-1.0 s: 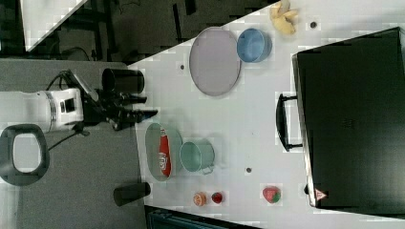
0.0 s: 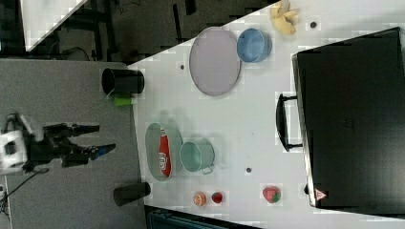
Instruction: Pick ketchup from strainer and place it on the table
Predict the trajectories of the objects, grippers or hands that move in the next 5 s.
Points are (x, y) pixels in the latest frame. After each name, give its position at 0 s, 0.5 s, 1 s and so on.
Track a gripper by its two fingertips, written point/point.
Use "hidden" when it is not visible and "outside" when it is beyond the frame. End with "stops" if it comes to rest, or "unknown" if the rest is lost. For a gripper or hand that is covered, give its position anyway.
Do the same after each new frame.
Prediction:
red ketchup bottle: (165, 153) (165, 153) (165, 153) (165, 153) (165, 153) (165, 151) (165, 149) (164, 149) (159, 134) (154, 119) (152, 106)
black robot gripper: (115, 146)/(99, 128) (121, 160)/(108, 151) (121, 166)/(113, 167) (147, 166)/(140, 168) (170, 167)/(165, 168) (171, 164)/(165, 165) (171, 162)/(166, 162) (168, 163)/(164, 162) (163, 150)/(159, 149) (158, 137)/(153, 136) (155, 126)/(151, 124)

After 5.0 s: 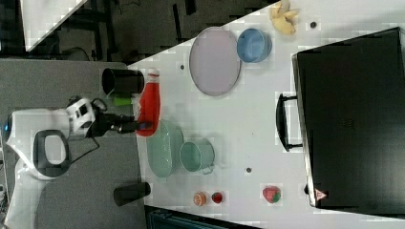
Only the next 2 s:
red ketchup bottle: (149, 106) (187, 108) (223, 110) (238, 119) (247, 125)
black robot gripper: (153, 125)/(148, 124) (188, 129)/(183, 127) (221, 133)/(216, 129) (235, 138)/(230, 134) (244, 141)/(240, 138)

